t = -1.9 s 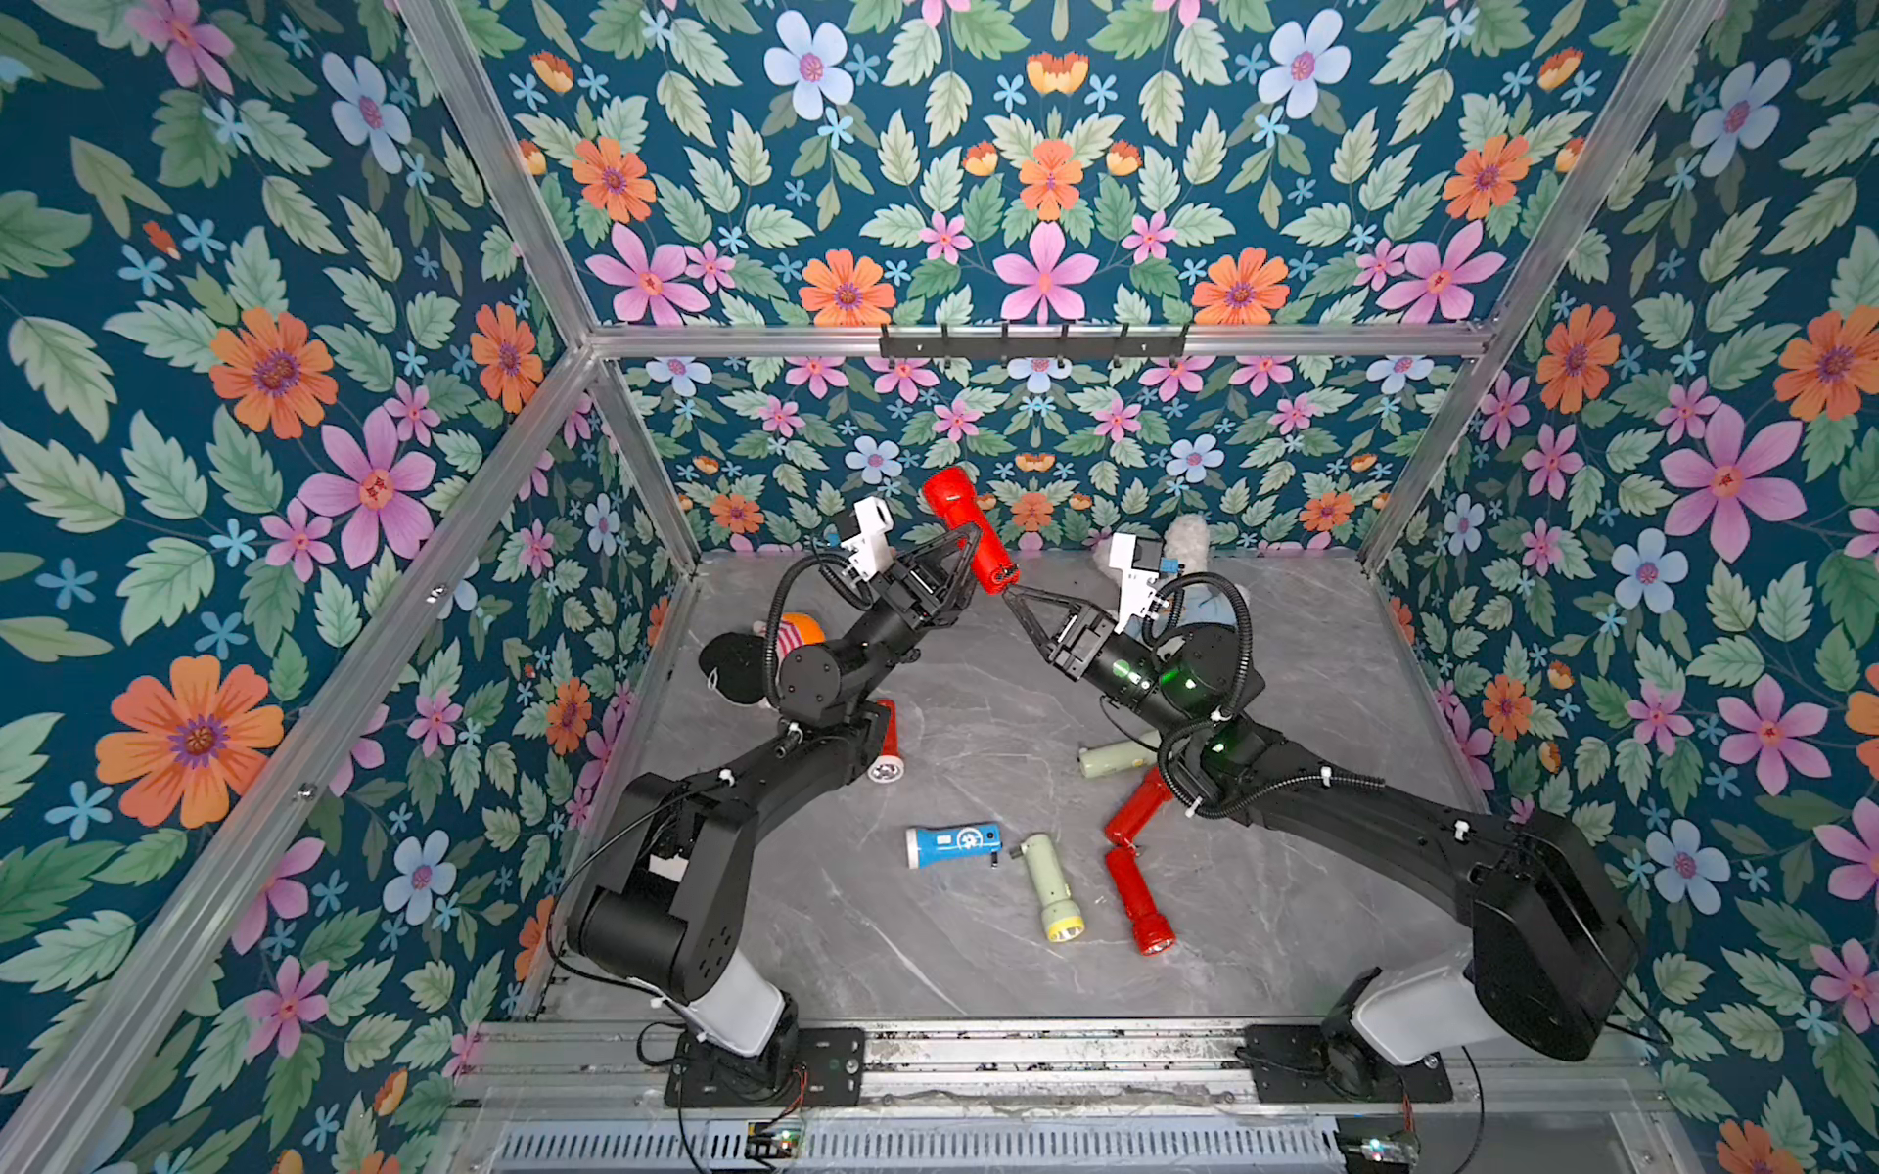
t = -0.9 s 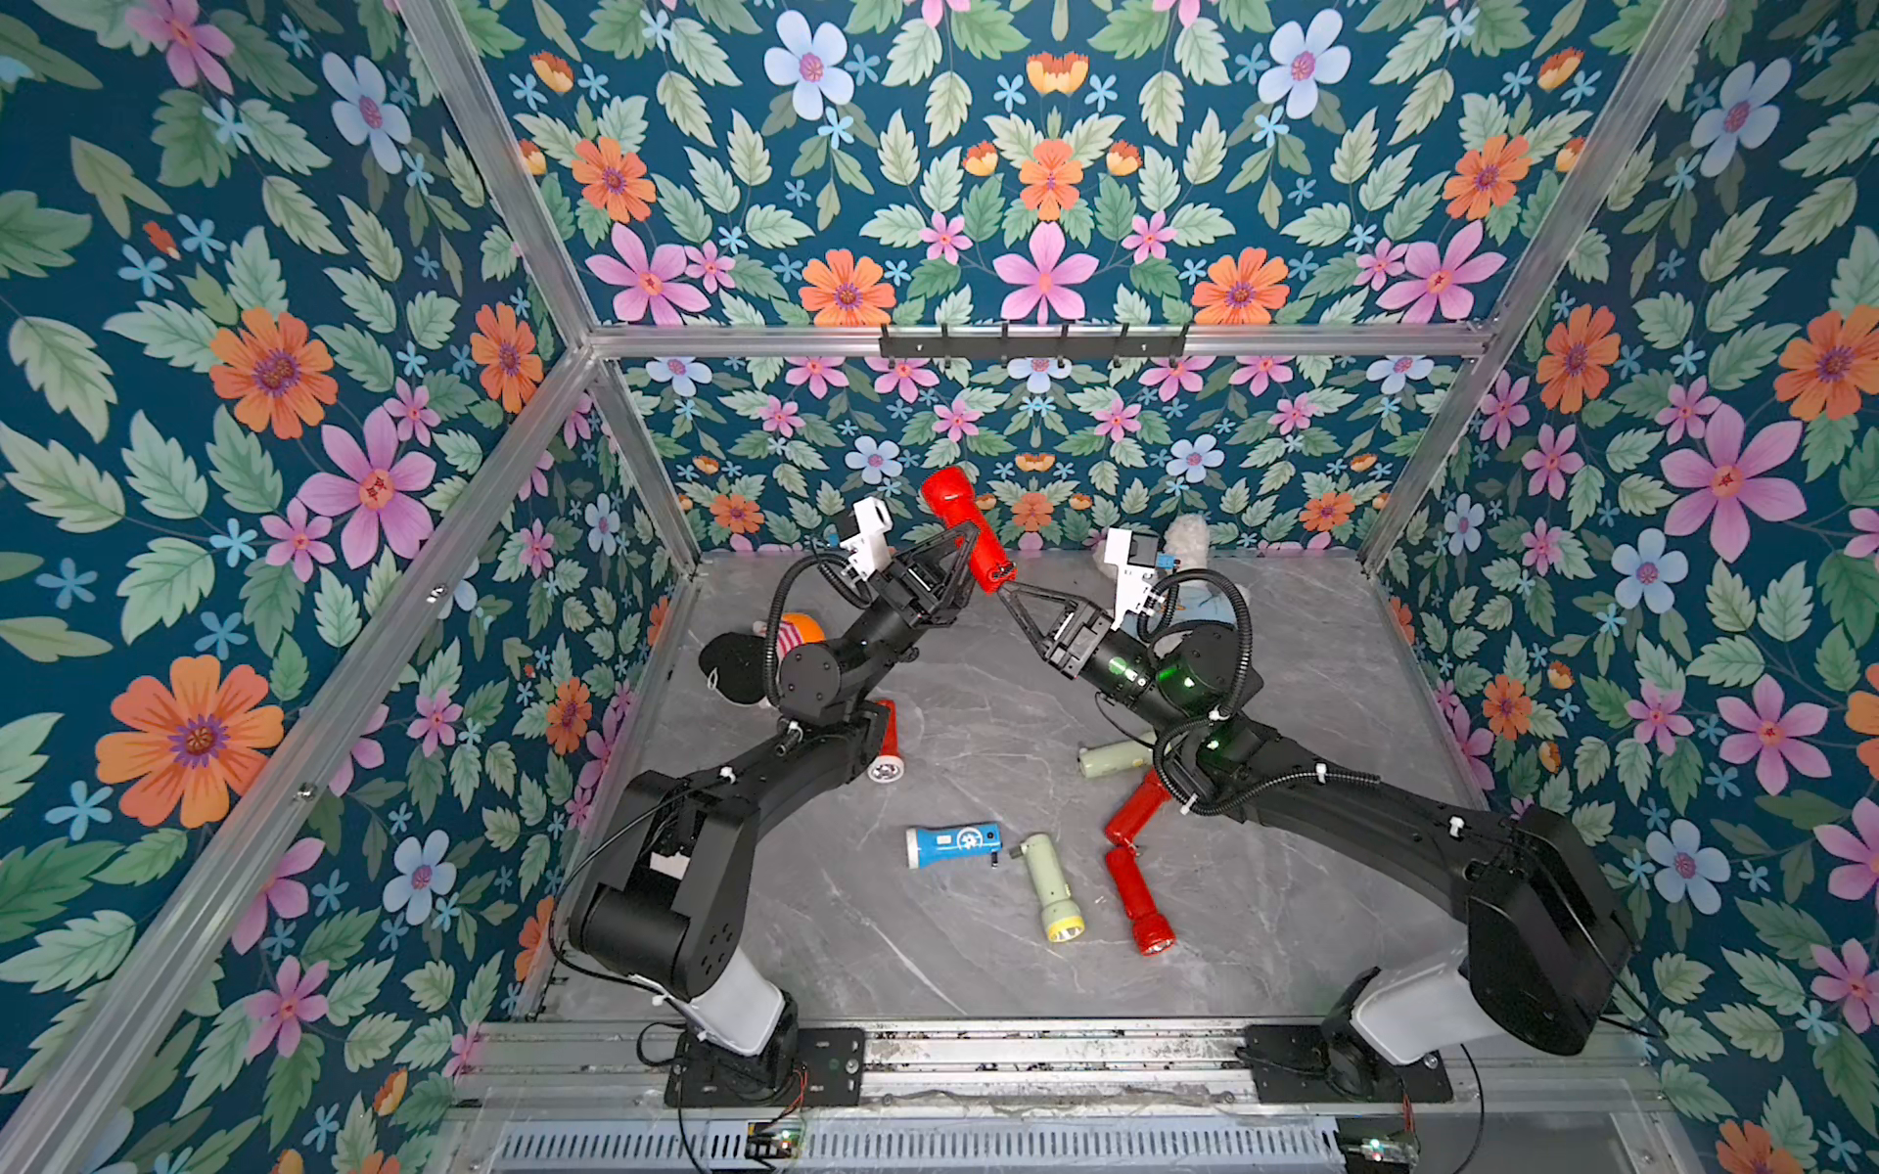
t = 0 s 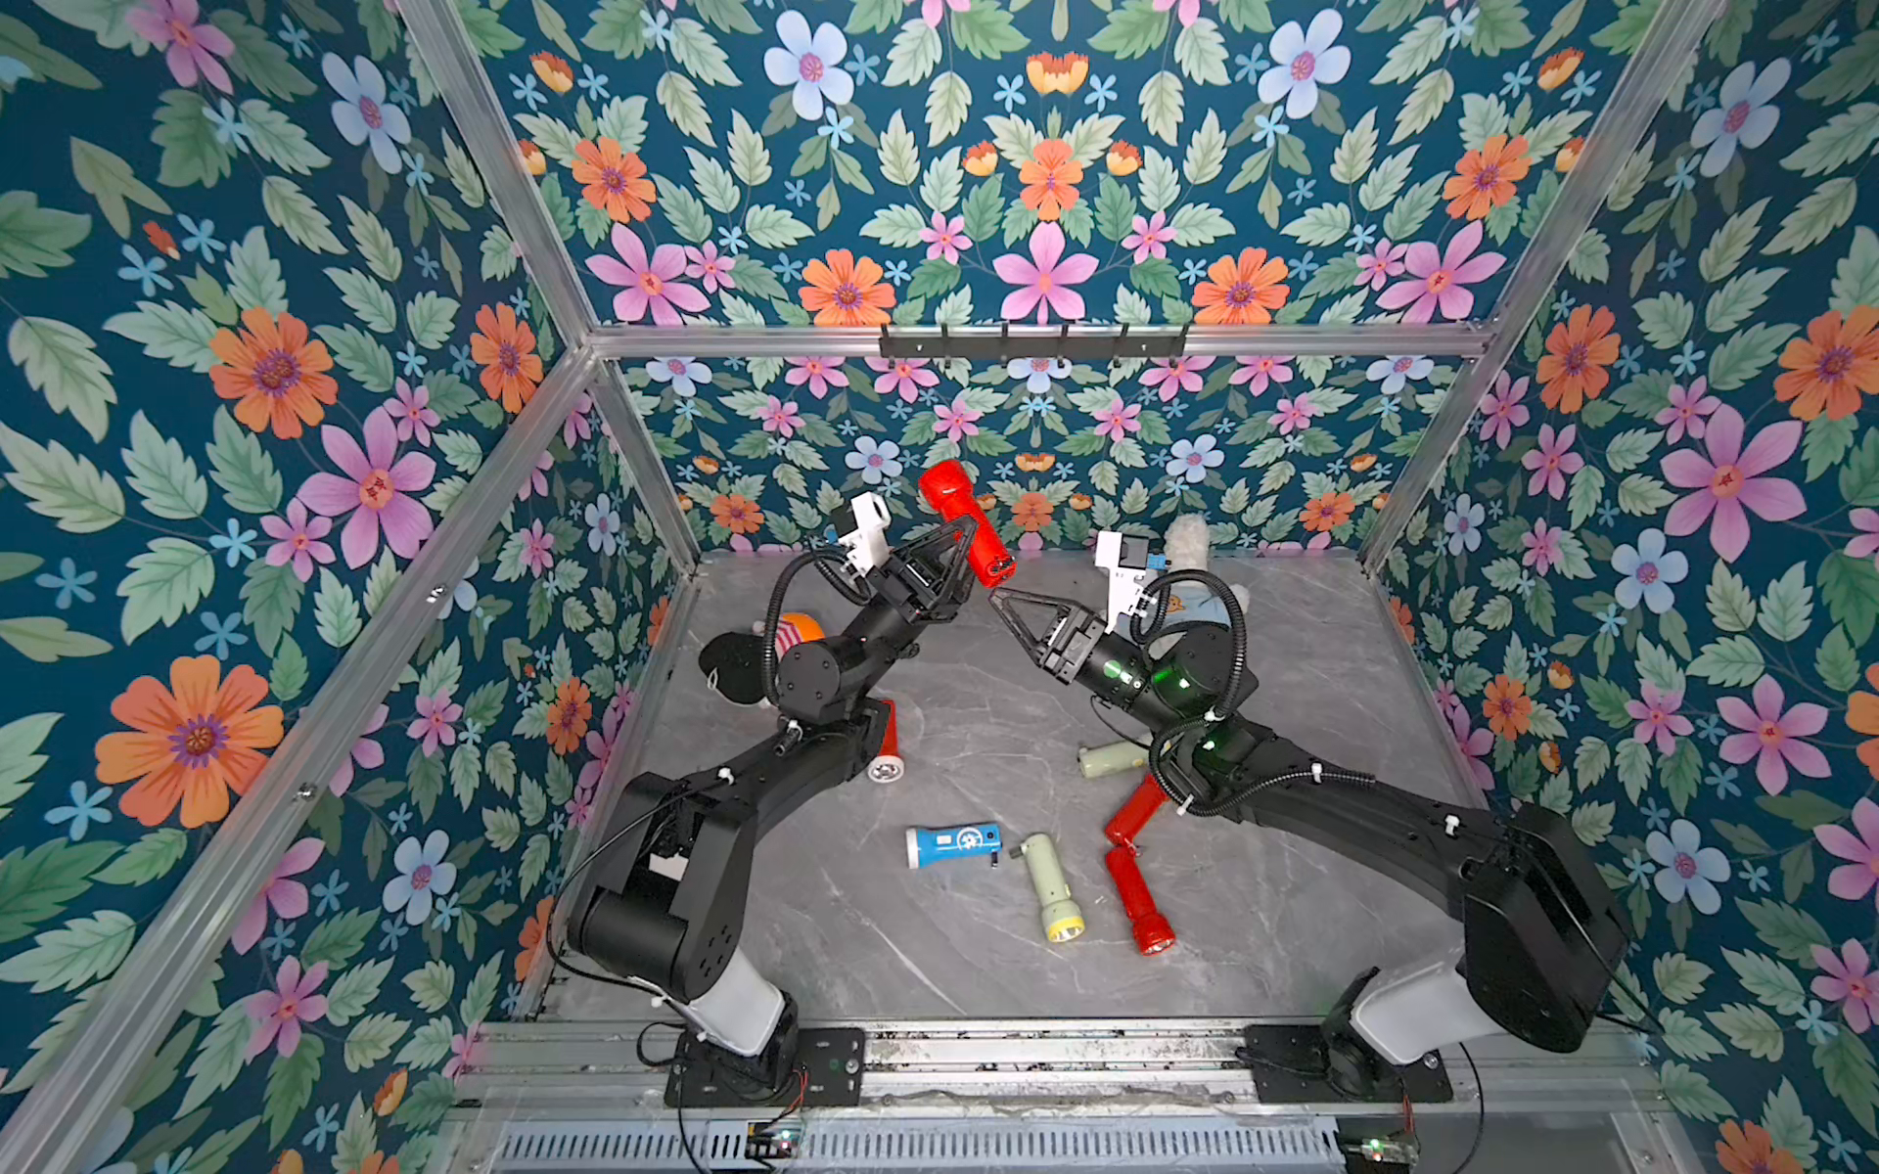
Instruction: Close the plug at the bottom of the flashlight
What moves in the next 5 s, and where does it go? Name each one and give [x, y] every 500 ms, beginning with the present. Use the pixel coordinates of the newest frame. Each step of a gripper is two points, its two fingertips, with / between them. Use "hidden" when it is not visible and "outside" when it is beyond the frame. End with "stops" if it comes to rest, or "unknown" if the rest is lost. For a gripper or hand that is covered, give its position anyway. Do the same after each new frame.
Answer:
red flashlight: [966, 522] [966, 522] [956, 514] [947, 507] [946, 517] [962, 577] [976, 625] [979, 625] [979, 627] [976, 628] [992, 638]
robot's left gripper: [979, 521]/[968, 517] [979, 521]/[968, 517] [975, 518]/[963, 514] [964, 508]/[952, 504] [962, 515]/[950, 511] [964, 542]/[970, 533] [981, 641]/[992, 625] stops
robot's right gripper: [997, 590]/[1002, 591] [1005, 584]/[1010, 584] [1000, 569]/[1002, 569] [989, 564]/[990, 564] [984, 577]/[984, 577] [1056, 614]/[1079, 606] [1054, 682]/[1088, 655] [983, 698]/[1017, 661] [983, 677]/[1019, 640] [980, 670]/[1010, 639] [993, 662]/[1010, 643]

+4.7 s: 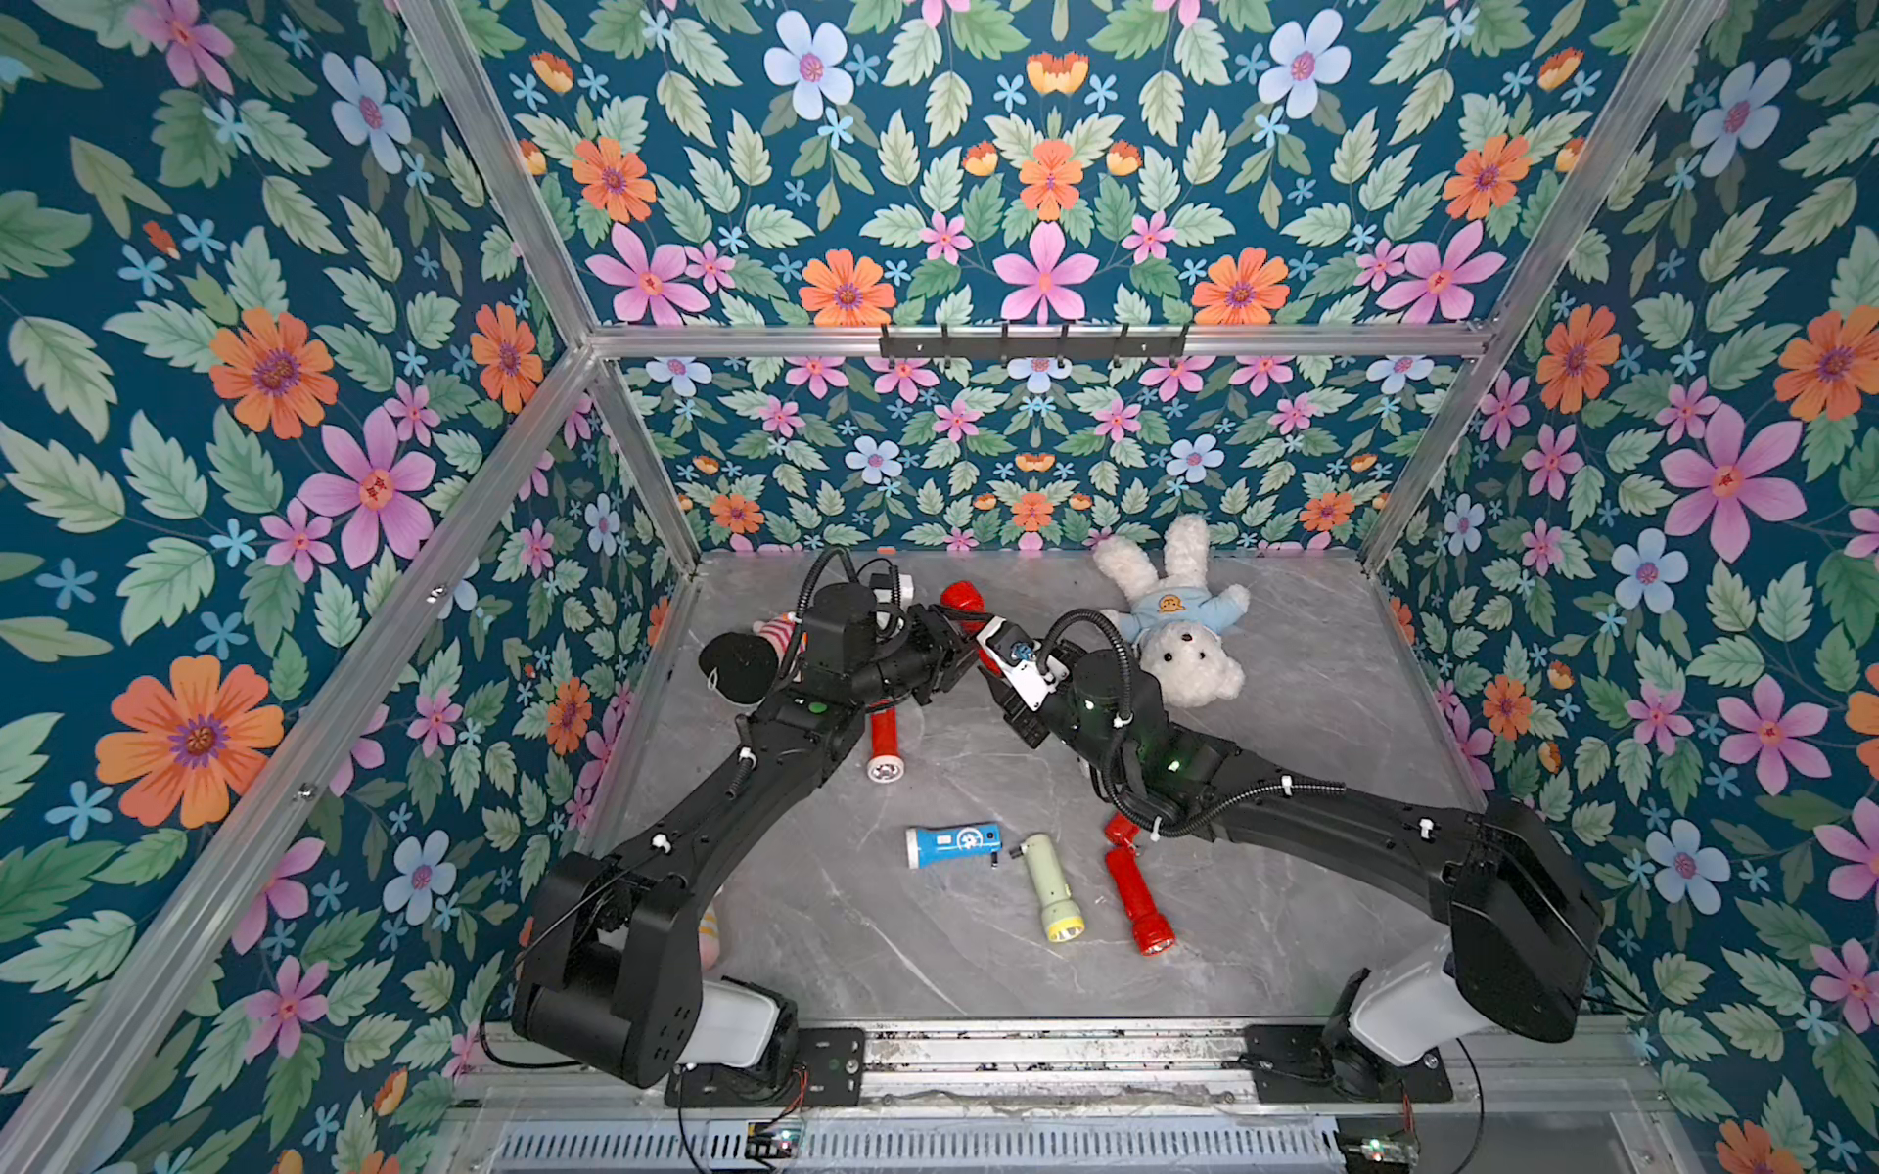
red flashlight: [975, 628] [1003, 644] [1031, 660] [1075, 646] [1095, 634] [1097, 637] [1089, 641] [1057, 665] [1028, 698] [1003, 711] [995, 690]
robot's left gripper: [990, 642]/[997, 622] [993, 654]/[1002, 632] [997, 656]/[1003, 640] [999, 662]/[1001, 654] [997, 675]/[1003, 654] [977, 690]/[989, 649] [970, 697]/[984, 655] [943, 691]/[959, 648] [925, 683]/[945, 641] [949, 629]/[964, 600] [959, 632]/[968, 613]
robot's right gripper: [987, 664]/[1010, 639] [1001, 655]/[1009, 646] [1013, 675]/[1037, 653] [1075, 673]/[1108, 659] [1069, 588]/[1100, 587] [1068, 650]/[1111, 641] [1073, 648]/[1113, 640] [1056, 689]/[1075, 682] [1035, 718]/[1049, 706] [1015, 745]/[1020, 733] [1002, 717]/[1001, 708]

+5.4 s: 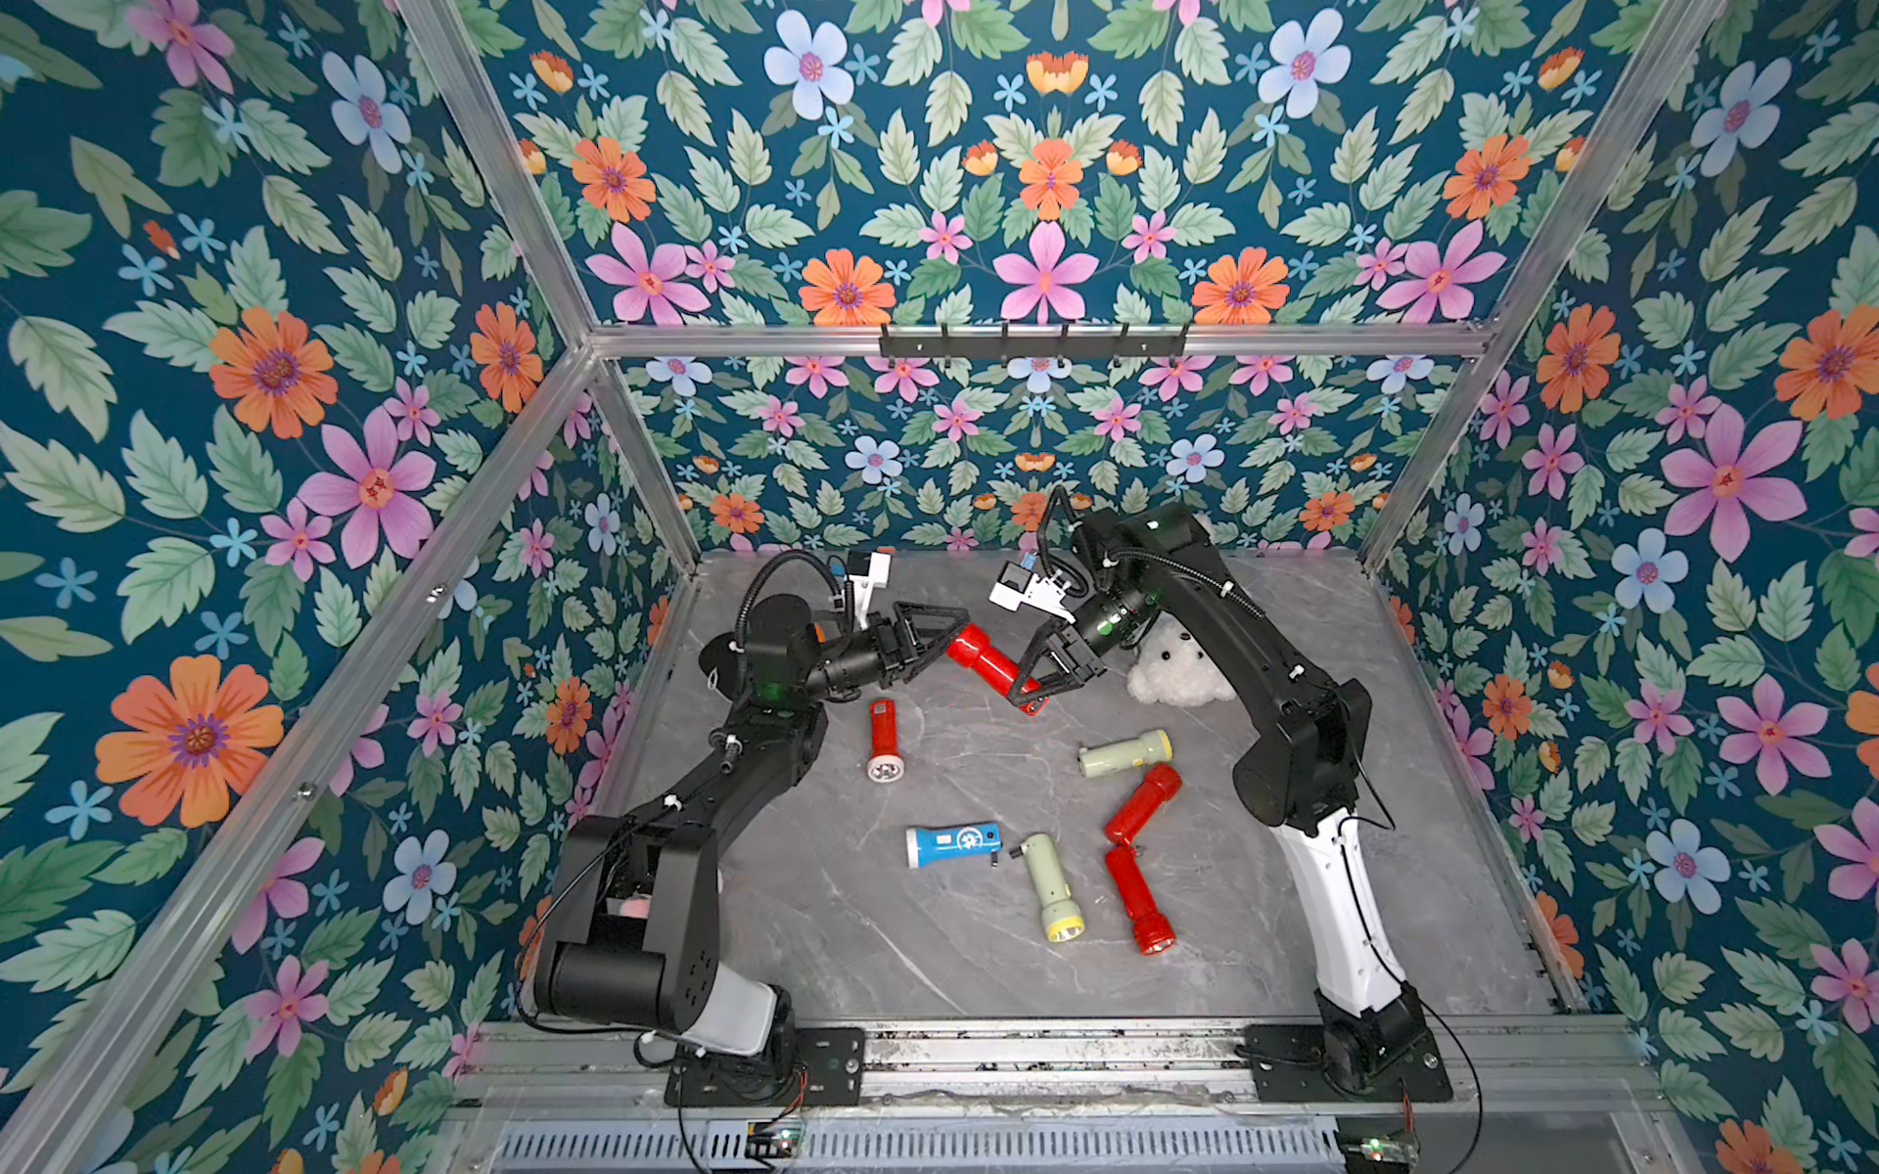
red flashlight: [992, 666] [989, 667] [985, 669] [981, 666] [973, 659] [974, 655] [977, 638] [978, 632] [975, 613] [972, 608] [974, 597]
robot's left gripper: [956, 633]/[967, 616] [972, 638]/[983, 624] [973, 637]/[981, 629] [960, 641]/[968, 629] [950, 639]/[958, 623] [951, 644]/[958, 627] [956, 626]/[956, 606] [954, 619]/[954, 599] [952, 600]/[949, 580] stops
robot's right gripper: [1011, 700]/[1010, 693] [1007, 697]/[1007, 690] [1006, 697]/[1005, 690] [1002, 692]/[1002, 688] [998, 665]/[1000, 665] [1017, 649]/[1039, 648] [1054, 619]/[1101, 619] [1061, 608]/[1116, 608] [1011, 673]/[1062, 659] [971, 623]/[1023, 607] [961, 590]/[991, 582]

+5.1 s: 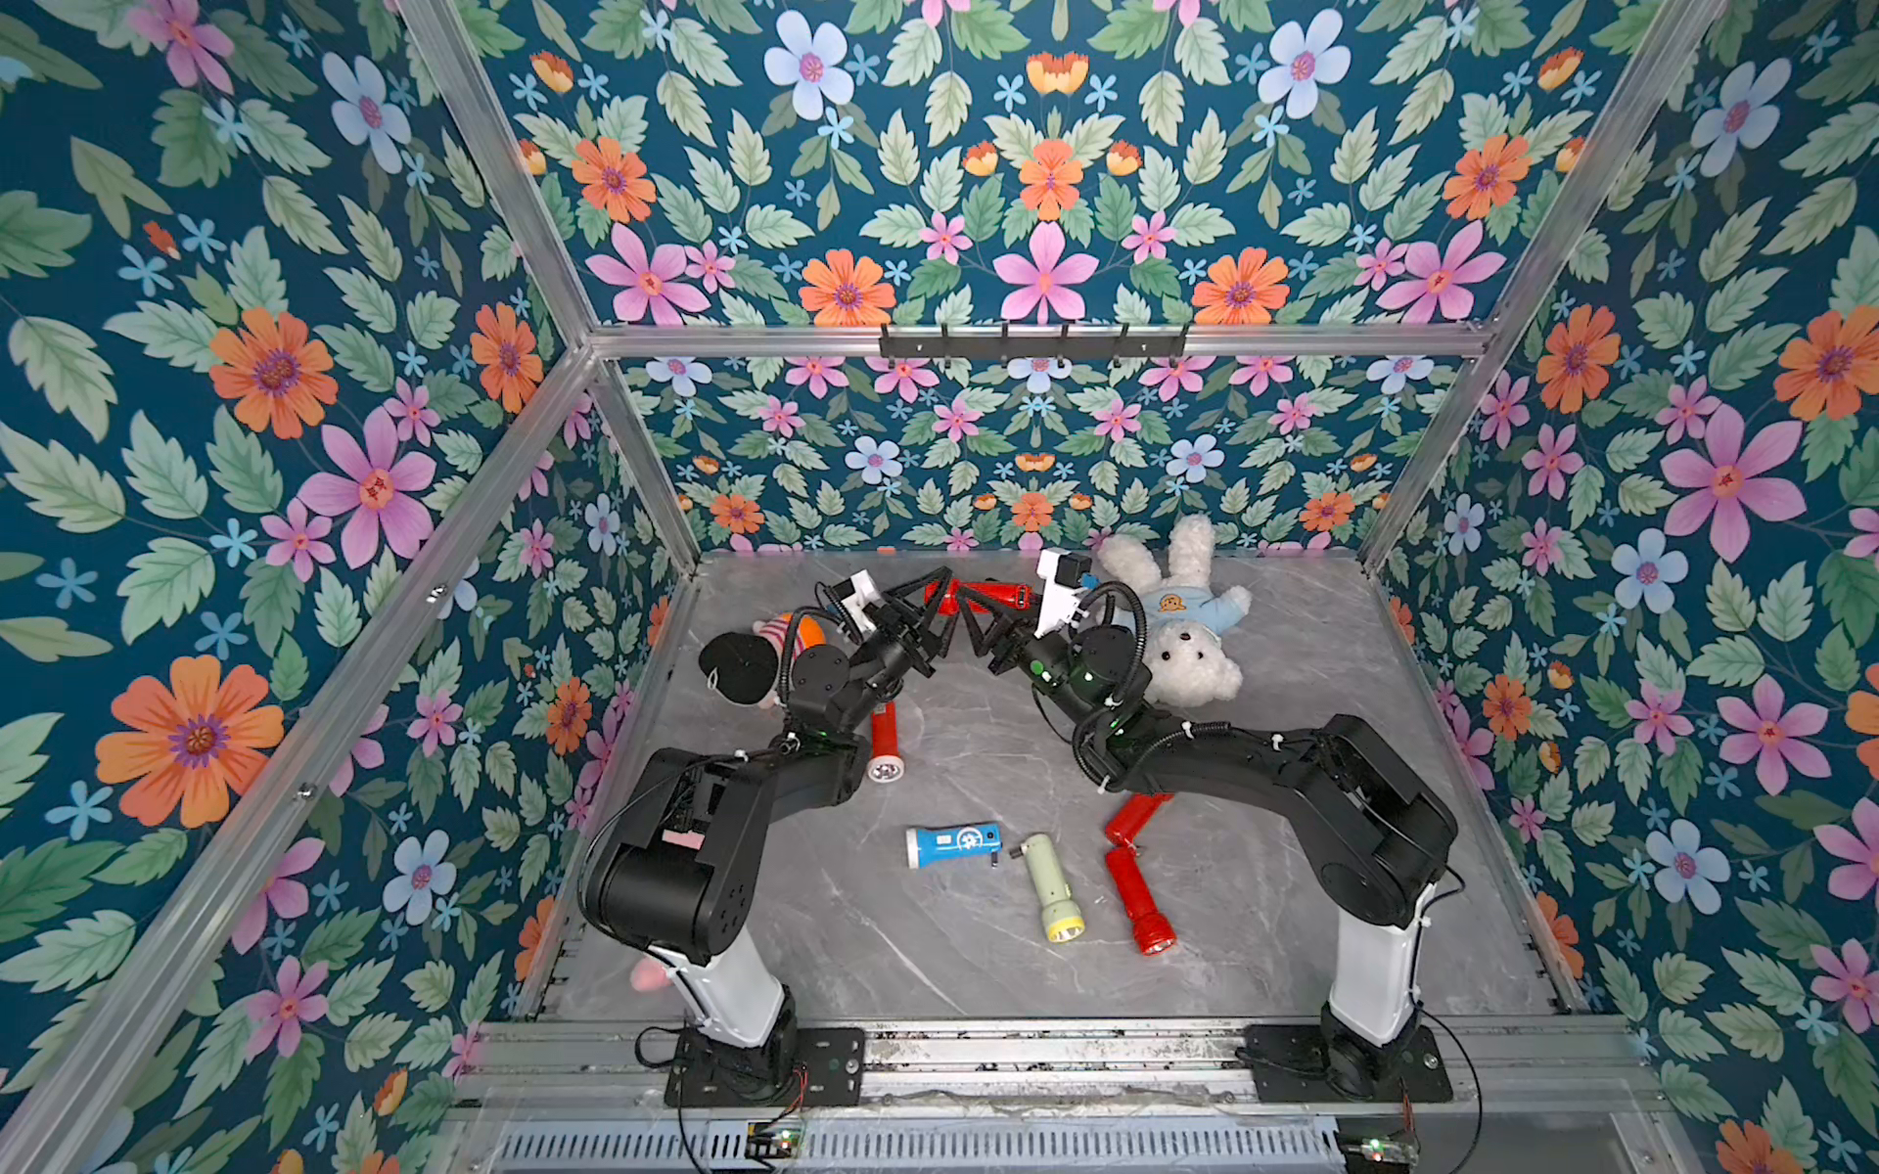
red flashlight: [975, 596] [977, 586] [1005, 562] [1021, 600] [993, 699] [977, 743] [966, 748] [955, 748] stops
robot's left gripper: [958, 591]/[948, 571] [964, 583]/[952, 563] [987, 602]/[968, 566] [911, 598]/[934, 563] [829, 642]/[879, 607] [831, 678]/[885, 644] [837, 681]/[890, 647] [839, 686]/[893, 652] [844, 689]/[897, 655] [834, 700]/[888, 665] [833, 714]/[889, 678]
robot's right gripper: [963, 587]/[989, 581] [969, 565]/[991, 560] [990, 545]/[1007, 543] [1012, 547]/[1034, 545] [962, 701]/[982, 700] [957, 742]/[978, 744] [955, 746]/[976, 750] [945, 742]/[970, 747] [939, 728]/[968, 735] [977, 735]/[1004, 737] [949, 758]/[978, 760]

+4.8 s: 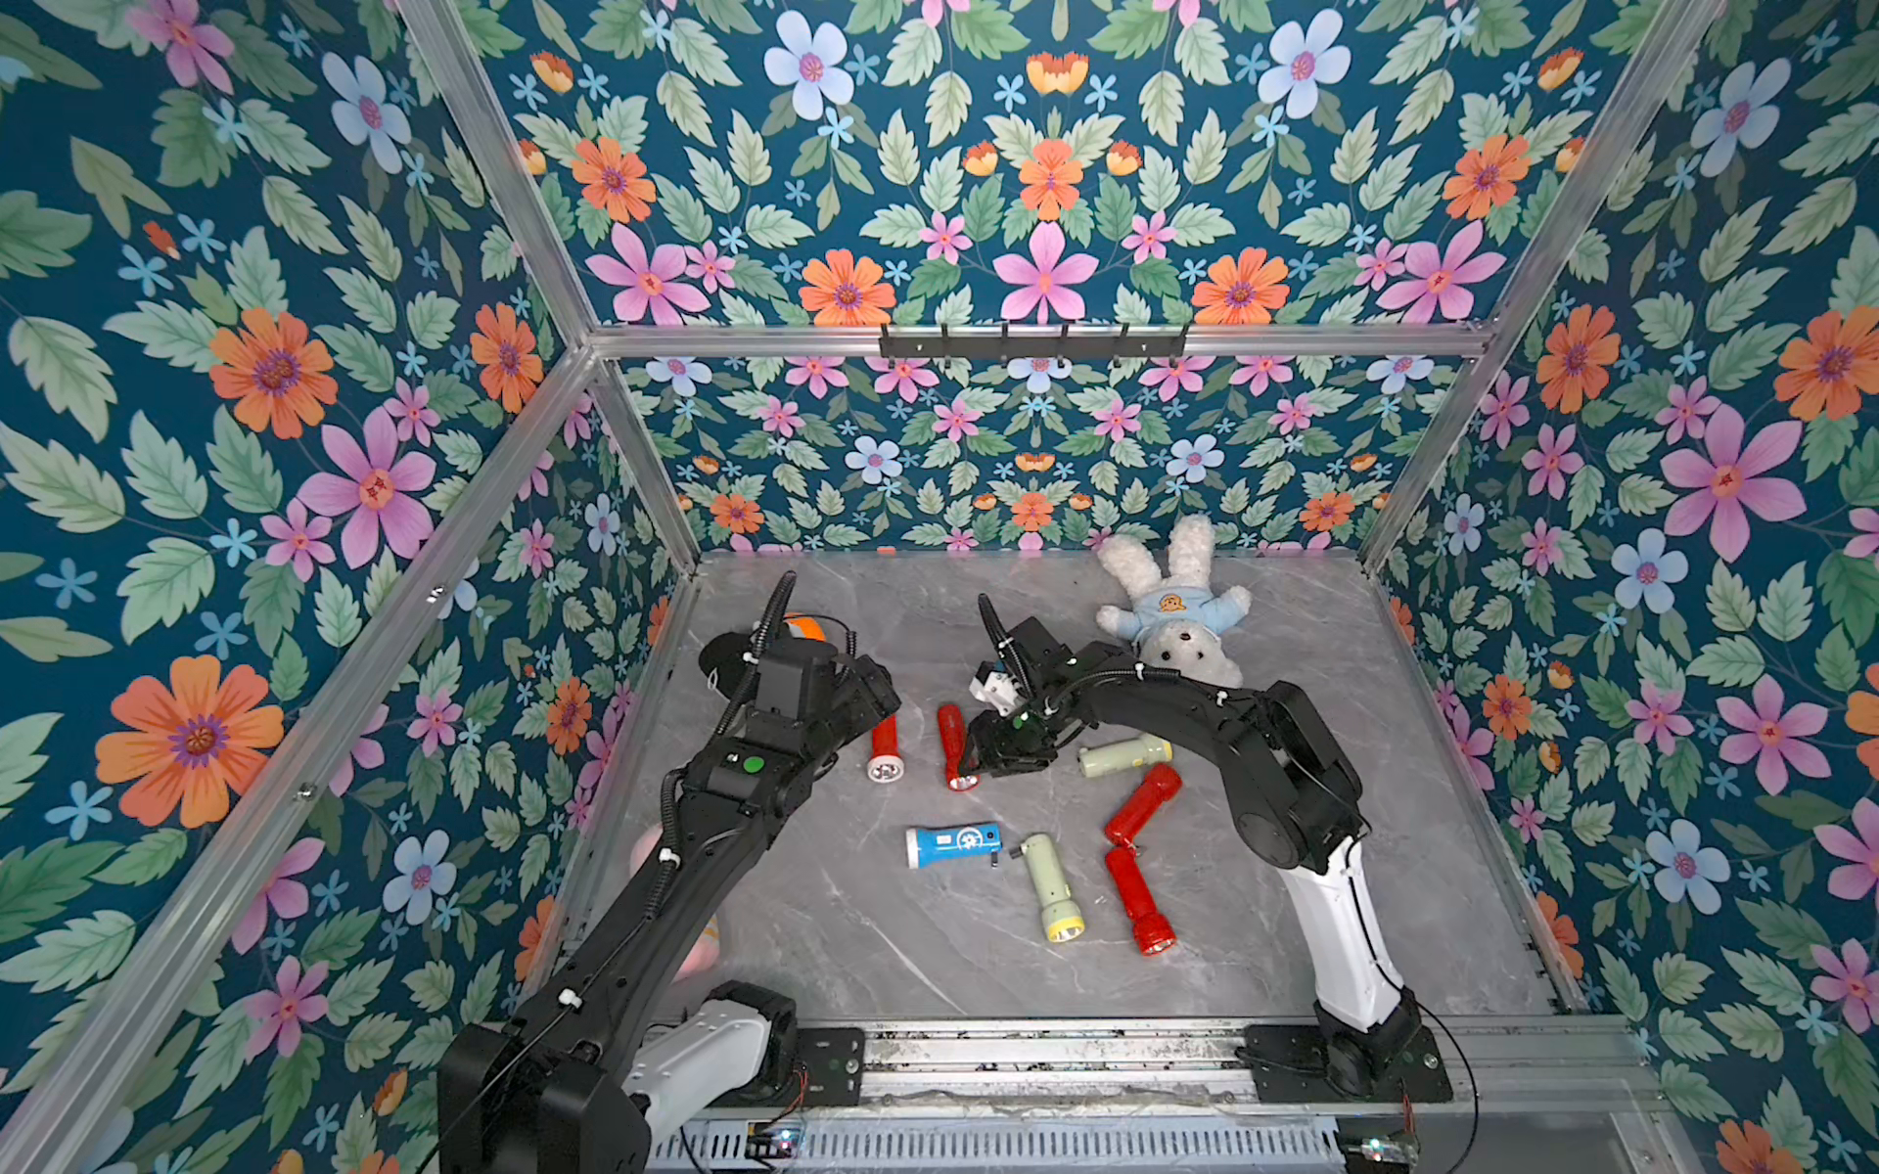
pale green flashlight: [1124, 754] [1124, 754] [1124, 754] [1124, 754] [1124, 754] [1124, 754] [1115, 762] [1096, 757] [1069, 740] stops
robot's left gripper: [832, 711]/[887, 675] [835, 718]/[890, 682] [837, 717]/[895, 679] [883, 726]/[942, 702] [992, 714]/[1051, 709] [1032, 750]/[1087, 737] [1050, 790]/[1099, 766] [1044, 758]/[1092, 730] [1033, 713]/[1079, 685] [1009, 703]/[1063, 679] [1015, 726]/[1072, 707]
robot's right gripper: [964, 769]/[994, 770] [913, 740]/[940, 743] [932, 743]/[958, 745] [1064, 734]/[1101, 728] [1166, 749]/[1202, 757] [1140, 727]/[1173, 737] [1119, 755]/[1152, 764] [1096, 774]/[1128, 782] [1054, 768]/[1083, 776] [1095, 723]/[1127, 729] [1145, 731]/[1182, 739]

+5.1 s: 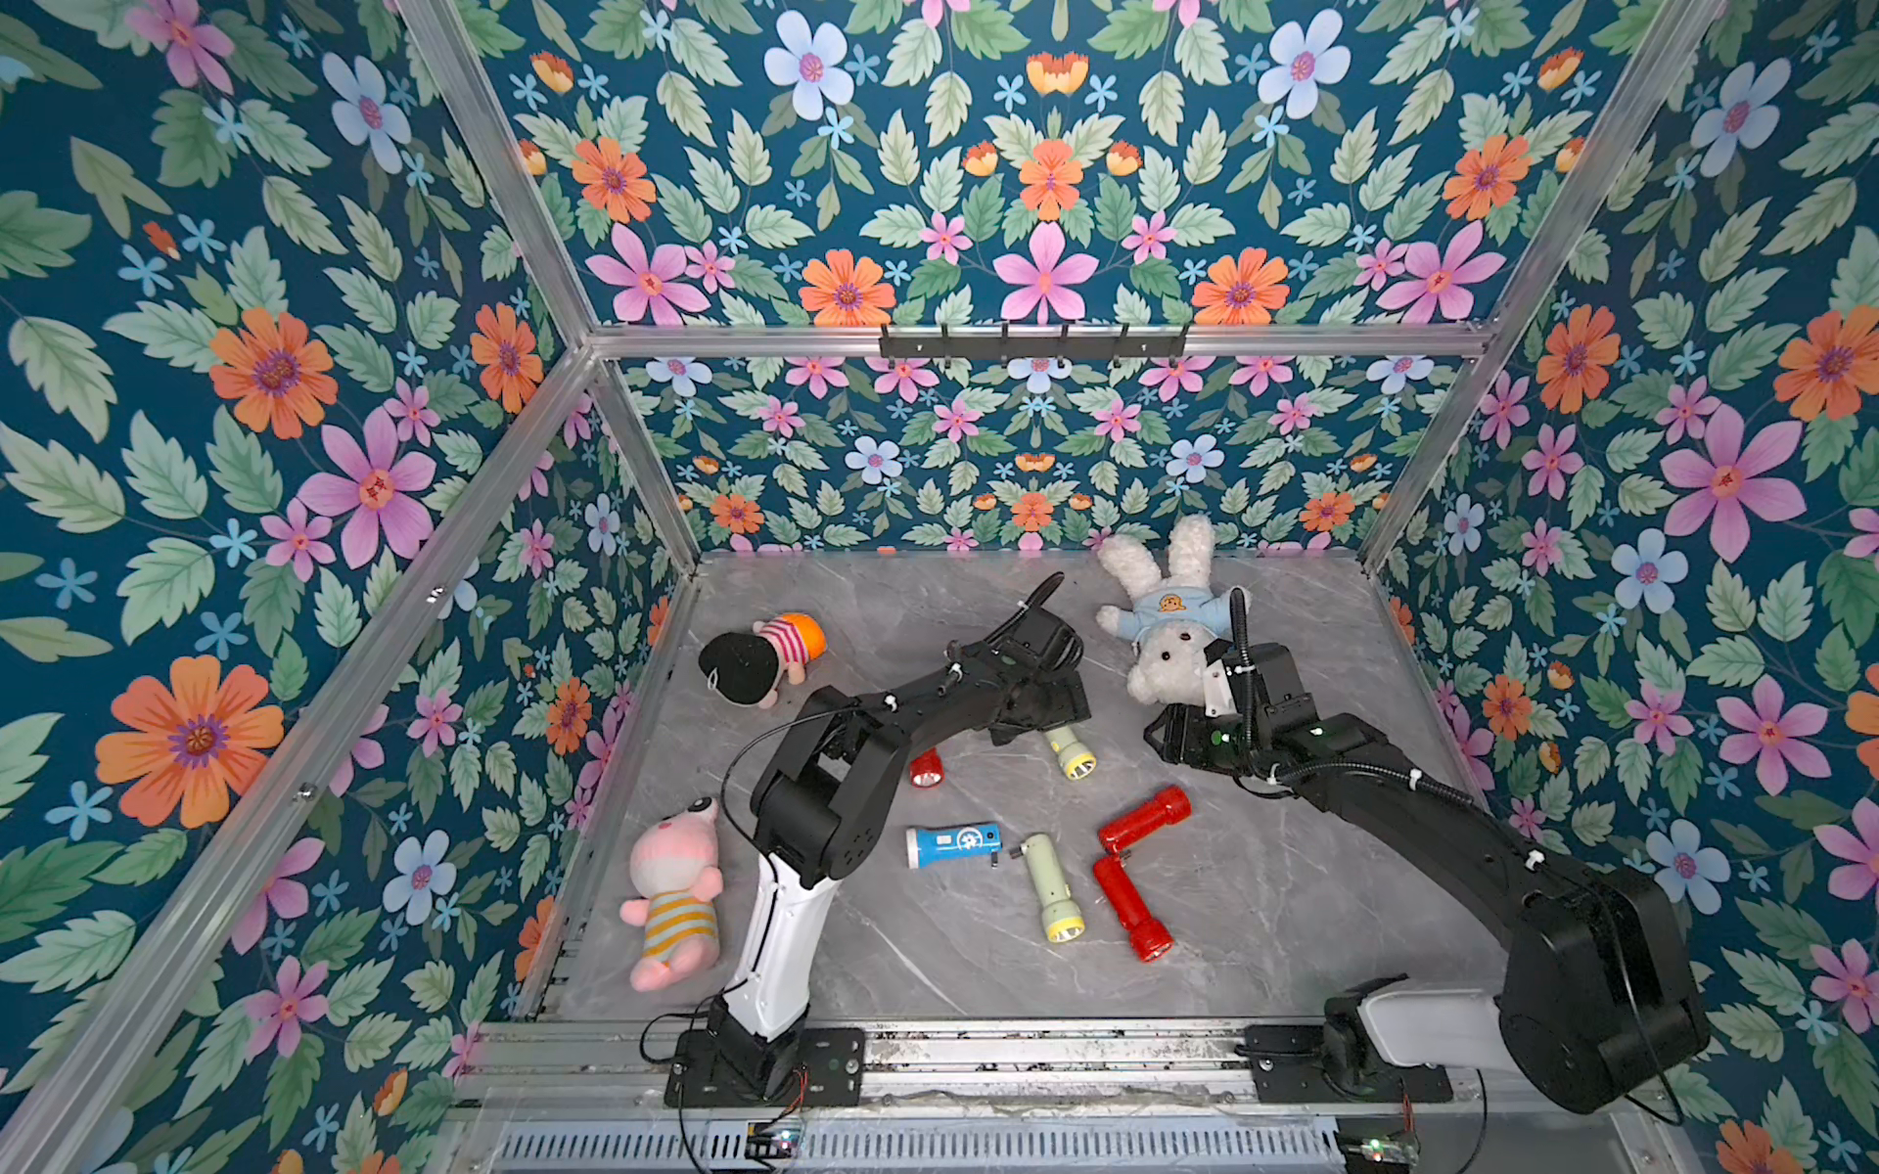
pale green flashlight: [1063, 743] [1063, 743] [1053, 750] [1034, 723] [961, 693] [971, 699] [996, 711] [1020, 724] [1026, 739] stops
robot's left gripper: [1022, 727]/[1078, 709] [1027, 730]/[1076, 718] [1042, 724]/[1059, 720] [1024, 686]/[1047, 684] [947, 663]/[968, 656] [958, 664]/[980, 659] [1003, 666]/[1024, 673] [1052, 685]/[1062, 707] [1054, 709]/[1059, 736] stops
robot's right gripper: [1146, 734]/[1183, 742] [1151, 729]/[1189, 738] [1151, 732]/[1190, 741] [1149, 719]/[1187, 727] [1142, 716]/[1178, 723] [1122, 710]/[1156, 716] [1099, 657]/[1127, 659] [1059, 661]/[1071, 654] [1065, 674]/[1063, 662] [1067, 722]/[1058, 696] [1059, 715]/[1054, 696]

